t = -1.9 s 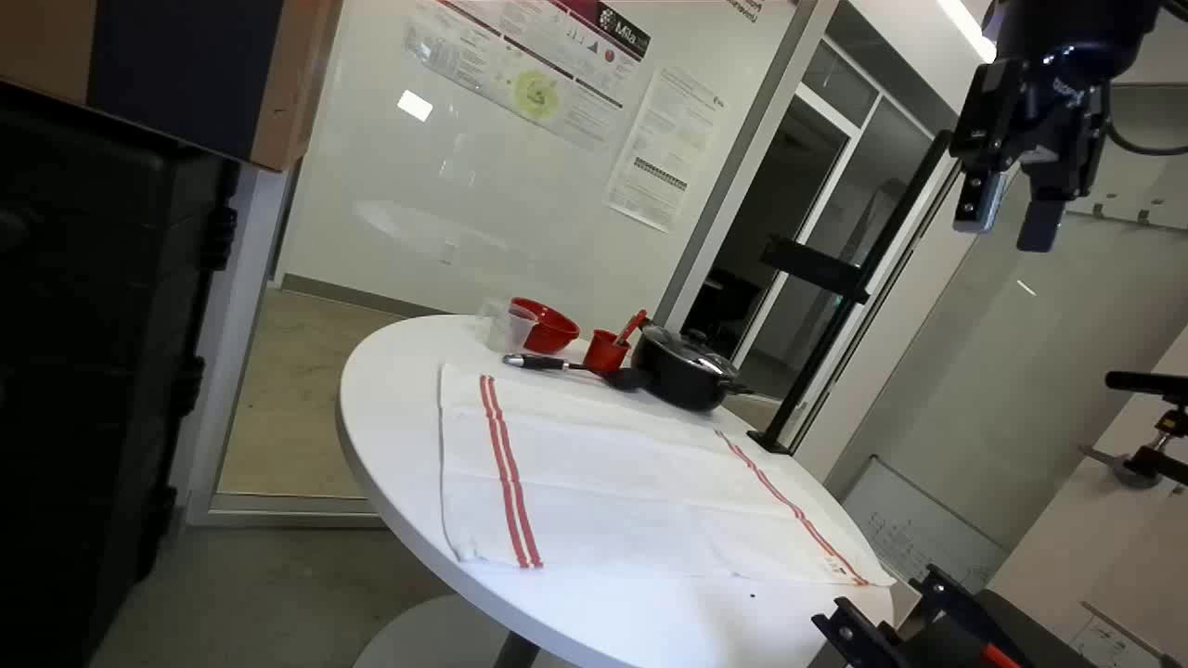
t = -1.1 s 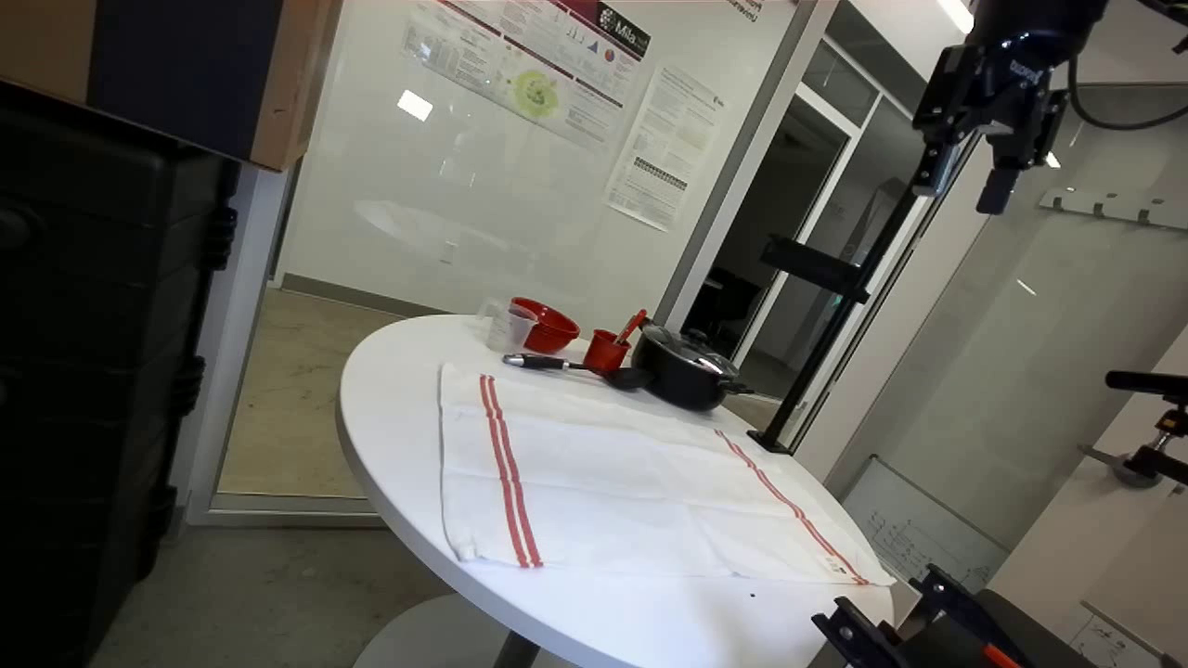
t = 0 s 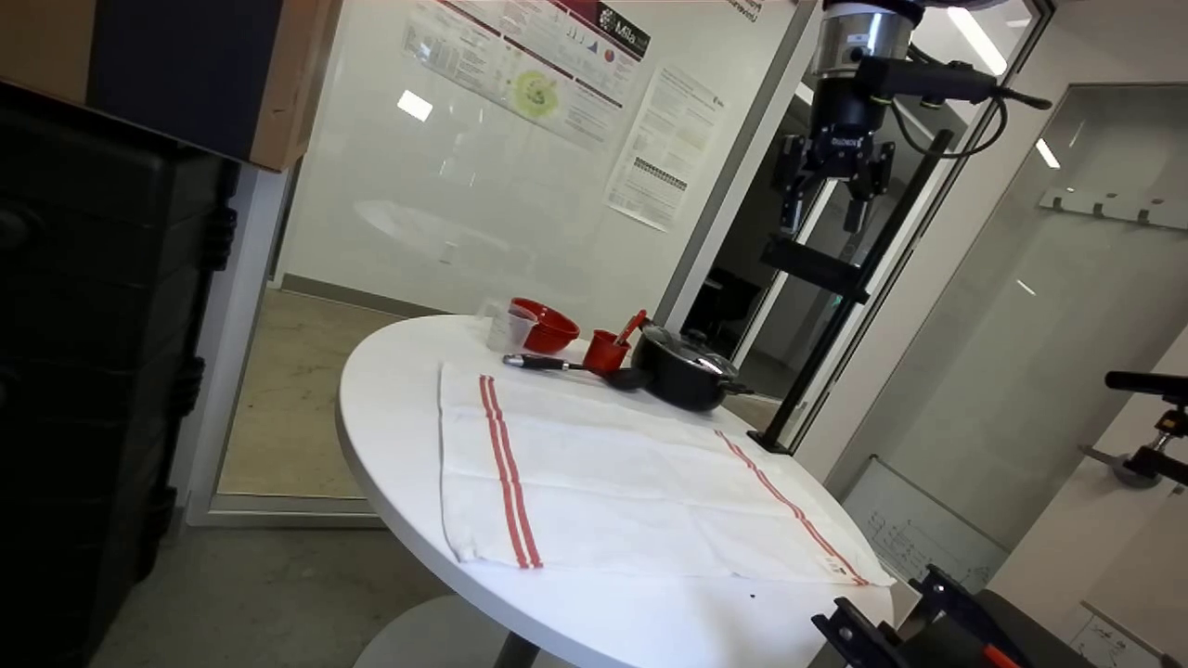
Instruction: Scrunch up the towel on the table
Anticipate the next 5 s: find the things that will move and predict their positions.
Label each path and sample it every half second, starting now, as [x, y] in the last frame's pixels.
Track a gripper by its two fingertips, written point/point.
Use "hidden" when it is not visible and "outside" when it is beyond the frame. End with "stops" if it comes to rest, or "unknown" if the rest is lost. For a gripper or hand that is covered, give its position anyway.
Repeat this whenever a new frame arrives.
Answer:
gripper: [848, 231]/[791, 233] [848, 249]/[800, 257] [809, 255]/[771, 261] [759, 313]/[721, 324] [728, 358]/[690, 380] [716, 376]/[682, 401] [690, 390]/[662, 411] [689, 444]/[661, 459] [692, 405]/[659, 412] [690, 378]/[653, 384] [685, 387]/[645, 394]

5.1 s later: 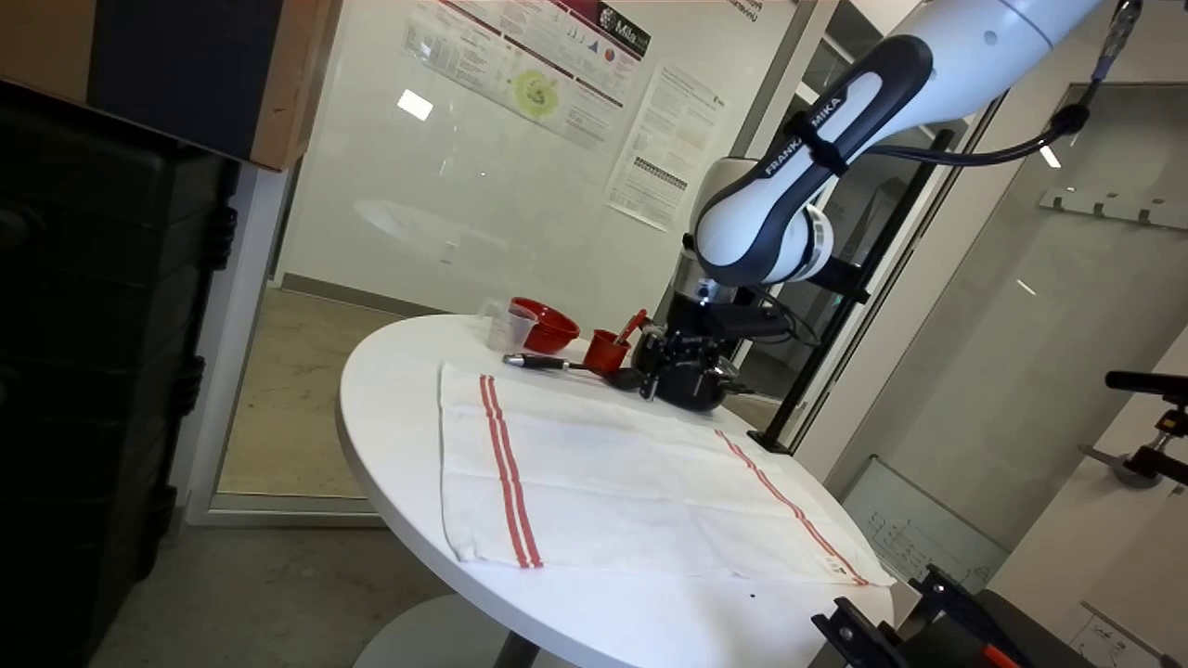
white towel with red stripes: [626, 486] [626, 486] [626, 486] [626, 486] [626, 486] [621, 484] [611, 482] [607, 472] [633, 435] [651, 398] [644, 413]
gripper: [687, 392]/[646, 400] [698, 423]/[658, 432] [683, 436]/[645, 448] [679, 454]/[644, 466] [673, 469]/[651, 478] [650, 461]/[648, 461] [654, 421]/[654, 421] [681, 358]/[680, 358] [716, 255]/[715, 254] [728, 229]/[728, 229] [714, 247]/[713, 247]

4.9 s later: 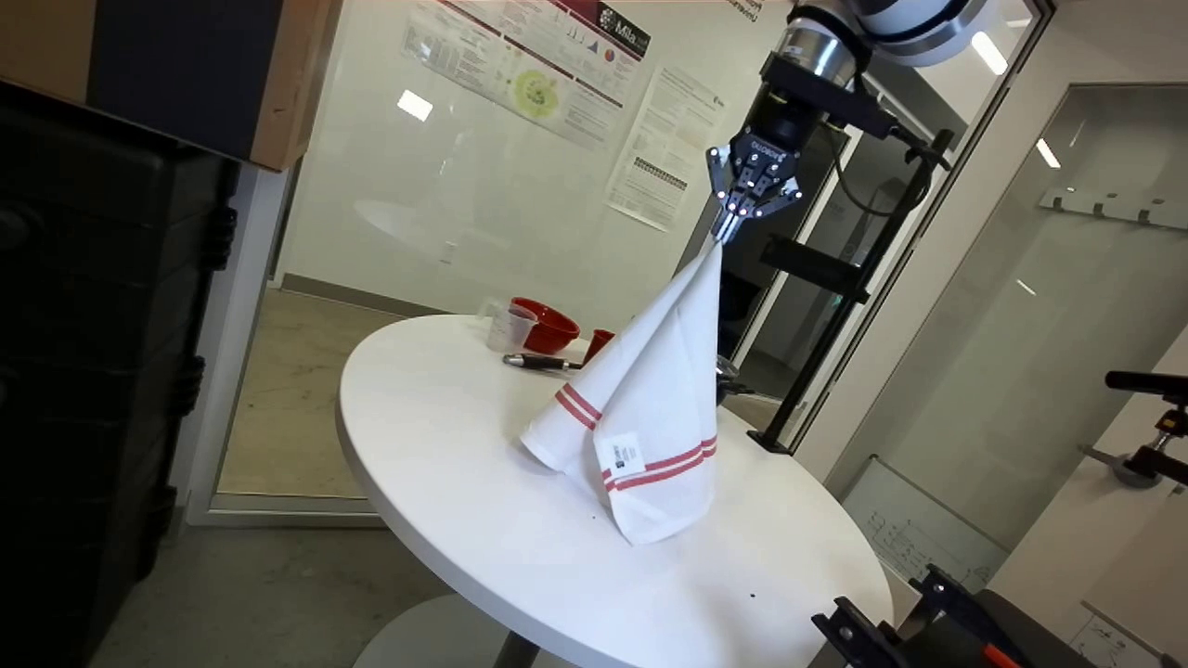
white towel with red stripes: [646, 410] [630, 431] [624, 439] [617, 446] [610, 459] stops
gripper: [717, 243]/[717, 243] [688, 277]/[687, 277] [669, 334]/[669, 334] [688, 346]/[688, 346] [647, 410]/[647, 410] [599, 450]/[599, 450] [634, 471]/[634, 471] [645, 498]/[645, 498] [655, 497]/[650, 494] [665, 495]/[656, 490] [665, 497]/[654, 490]

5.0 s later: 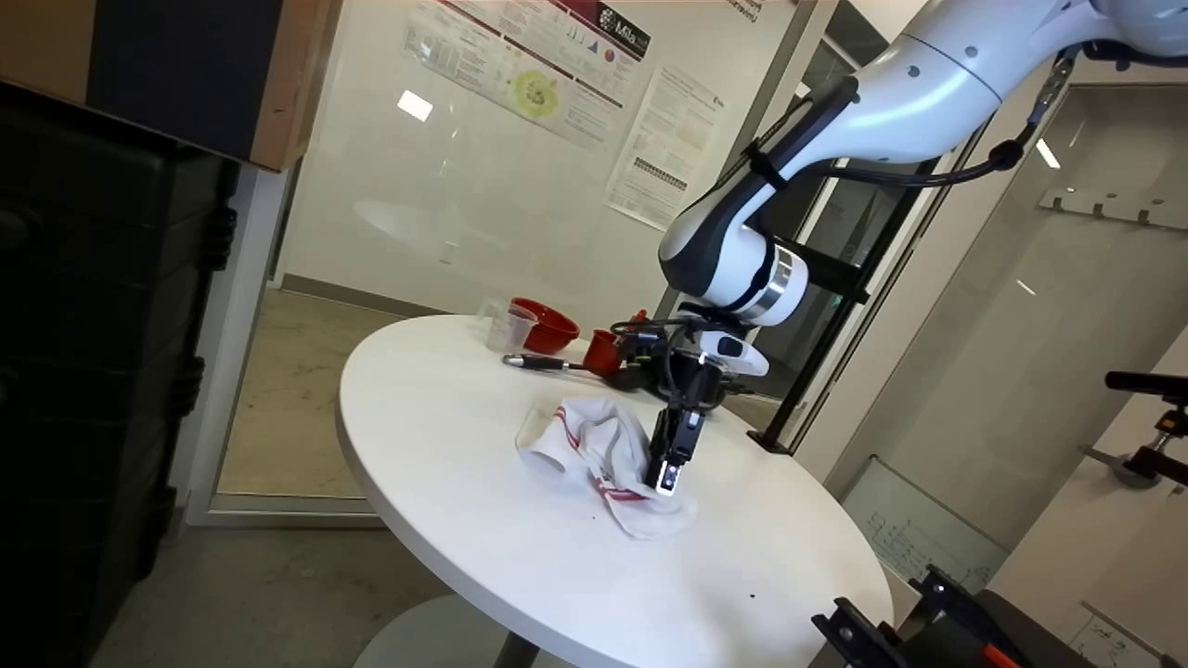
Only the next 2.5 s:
gripper: [665, 497]/[654, 490] [654, 505]/[639, 489] [661, 503]/[646, 483] [677, 493]/[658, 451] [675, 457]/[653, 409] [682, 438]/[656, 393]

